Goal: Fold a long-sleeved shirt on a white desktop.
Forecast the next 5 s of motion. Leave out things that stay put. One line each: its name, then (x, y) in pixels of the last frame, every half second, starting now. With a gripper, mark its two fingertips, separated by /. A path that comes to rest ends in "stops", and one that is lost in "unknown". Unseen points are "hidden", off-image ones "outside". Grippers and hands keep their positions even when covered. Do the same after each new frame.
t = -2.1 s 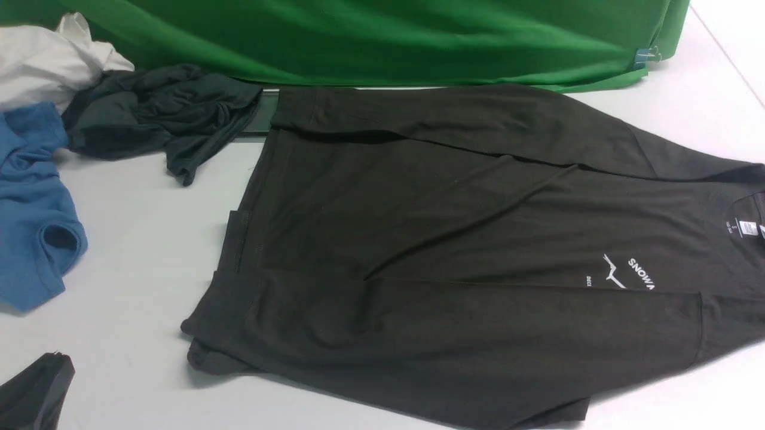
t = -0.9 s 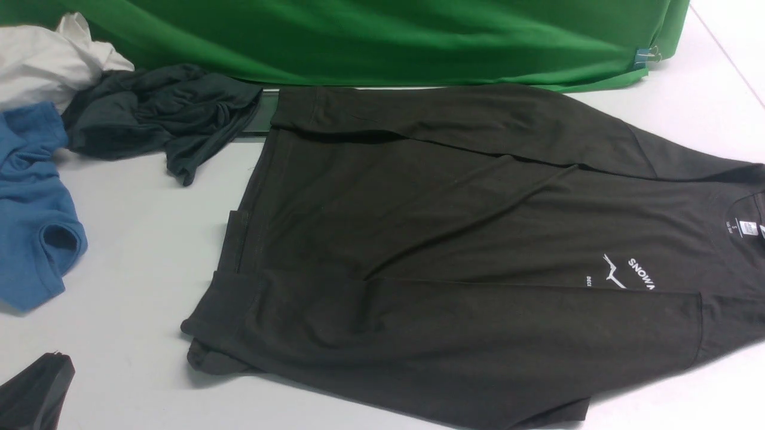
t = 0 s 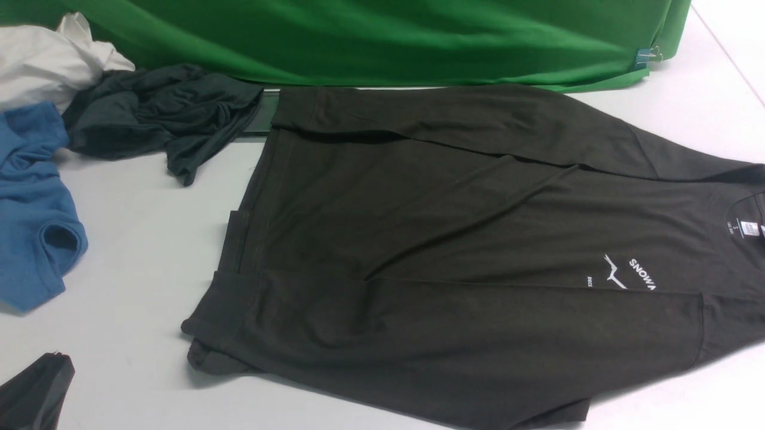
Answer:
black long-sleeved shirt: (478, 251) (478, 251) (478, 251) (478, 251) (478, 251) (478, 251) (478, 251) (478, 251) (478, 247) (478, 241) (478, 235)
robot's left gripper: (54, 368)/(59, 368) (54, 368)/(59, 368) outside outside (91, 95)/(96, 95) (171, 250)/(192, 256) (209, 259)/(240, 276) (230, 284)/(234, 287) (241, 236)/(244, 237) (257, 135)/(260, 136) (266, 98)/(269, 100)
robot's right gripper: outside outside outside outside outside (667, 194)/(693, 188) (667, 198)/(693, 191) (668, 209)/(694, 202) (668, 210)/(694, 203) (667, 206)/(693, 199) (667, 200)/(693, 192)

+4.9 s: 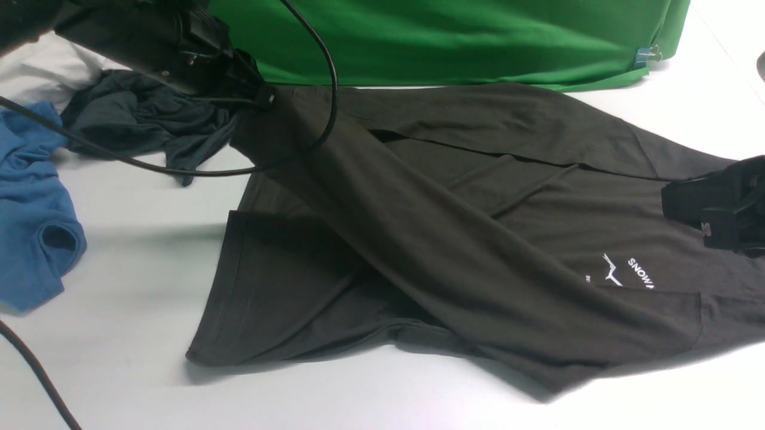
robot's left gripper: (265, 99)/(268, 100) (252, 148)/(268, 149) (239, 112)/(290, 100) (283, 123)/(313, 98) (292, 134)/(317, 113) (287, 127)/(310, 106) (295, 117)/(299, 114) (288, 86)/(291, 84) (273, 83)/(277, 80) (274, 125)/(299, 108) (282, 123)/(301, 107)
robot's right gripper: (667, 201)/(693, 193) (666, 190)/(692, 183) (638, 157)/(663, 153) (610, 95)/(635, 94) (610, 95)/(635, 94) (610, 95)/(635, 94) (609, 106)/(634, 104) (609, 116)/(634, 114) (609, 123)/(634, 121) stops

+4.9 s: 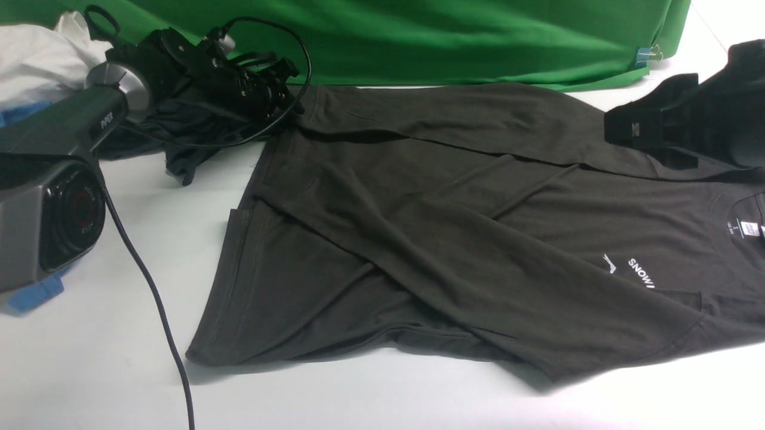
robot's left gripper: (282, 125)/(301, 107) (279, 115)/(297, 99) (284, 113)/(301, 99) (278, 95)/(281, 93) (274, 96)/(277, 95) (245, 106)/(249, 105) (205, 184)/(223, 183) (147, 268)/(212, 259) (170, 370)/(231, 347) (230, 353)/(239, 349) (228, 349)/(231, 348)
robot's right gripper: (609, 125)/(634, 123) (609, 125)/(634, 123) (609, 125)/(634, 123) (609, 126)/(634, 123) (609, 133)/(634, 130) (610, 140)/(635, 137) (615, 160)/(640, 154) (618, 282)/(643, 272) (604, 283)/(651, 265) (600, 341)/(634, 300) (555, 390)/(578, 346)

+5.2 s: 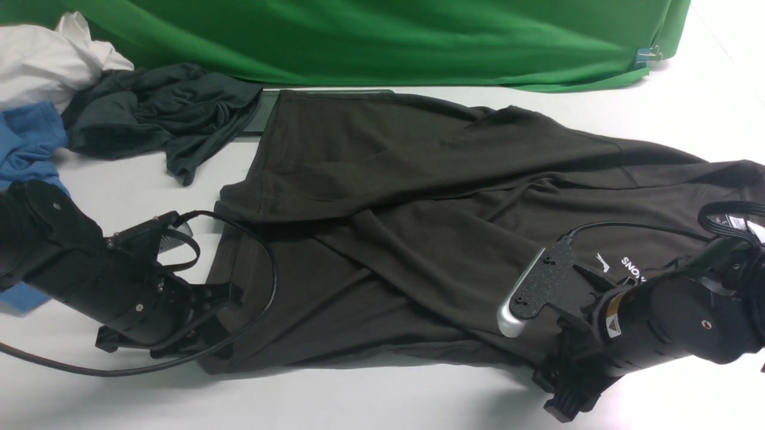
black long-sleeved shirt: (478, 240) (475, 256) (472, 271) (481, 257) (484, 234) (484, 223) (484, 223) (484, 223) (484, 223) (485, 225) (451, 240)
robot's left gripper: (223, 351)/(226, 350) (207, 322)/(210, 322) (164, 308)/(168, 307) (164, 211)/(168, 210) (232, 99)/(236, 99) (259, 125)/(289, 121) (113, 39)/(182, 26) (181, 257)/(223, 210) (219, 229)/(254, 191) (235, 219)/(242, 212) (171, 257)/(181, 249)
robot's right gripper: (544, 385)/(568, 346) (574, 381)/(578, 374) (615, 397)/(618, 392) (597, 265)/(600, 260) (557, 153)/(560, 149) (520, 159)/(545, 140) (623, 44)/(684, 26) (661, 107)/(720, 96) (660, 108)/(719, 96) (669, 107)/(729, 95) (709, 98)/outside

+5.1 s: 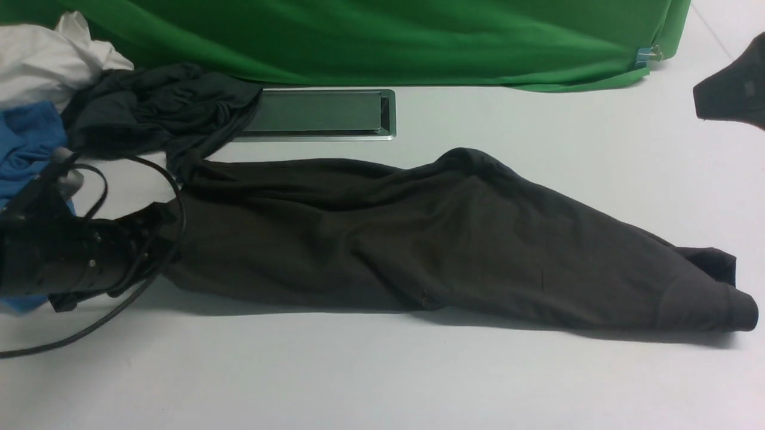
black long-sleeved shirt: (445, 244) (503, 227) (569, 248) (607, 272) (607, 272) (607, 271) (570, 251) (548, 254) (526, 257) (508, 259) (510, 256)
robot's left gripper: (164, 258)/(173, 250) (283, 61)/(292, 54) (716, 268)/(732, 273) (704, 217)/outside (454, 229)/(514, 231) (495, 252)/(536, 253) (464, 236)/(473, 235) (436, 234)/(446, 234) (386, 244)/(399, 245) (393, 164)/(447, 189) (530, 286)/(564, 339)
robot's right gripper: (705, 98)/outside (737, 66)/(745, 64) outside outside (754, 72)/outside (626, 232)/(655, 226) (644, 264)/(646, 264) (695, 173)/(704, 173) (596, 195)/(630, 189) (598, 213)/(632, 209) (604, 216)/(606, 216)

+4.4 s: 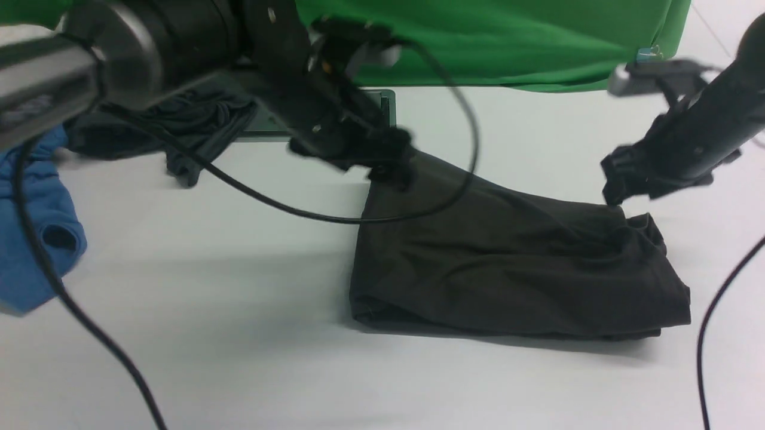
black long-sleeved shirt: (508, 259) (510, 257) (511, 254) (512, 254) (512, 256) (514, 262) (507, 259) (500, 256) (453, 249) (397, 242) (341, 234)
robot's left gripper: (359, 167)/(411, 187) (525, 256)/(563, 308) (529, 296)/(563, 347) (540, 289)/(577, 339) (372, 146)/(407, 157) (327, 212)/(329, 212) (415, 228)/(429, 231) (429, 246)/(431, 246) (288, 231)/(290, 231) (240, 199)/(247, 199) (287, 128)/(337, 140)
robot's right gripper: (603, 202)/(638, 197) (599, 229)/(601, 229) (619, 147)/(621, 146) (658, 122)/(679, 118) (615, 188)/(617, 187) (623, 310)/(626, 310) (613, 222)/(621, 221) (609, 236)/(610, 236) (601, 194)/(602, 194) (602, 182)/(605, 182) outside

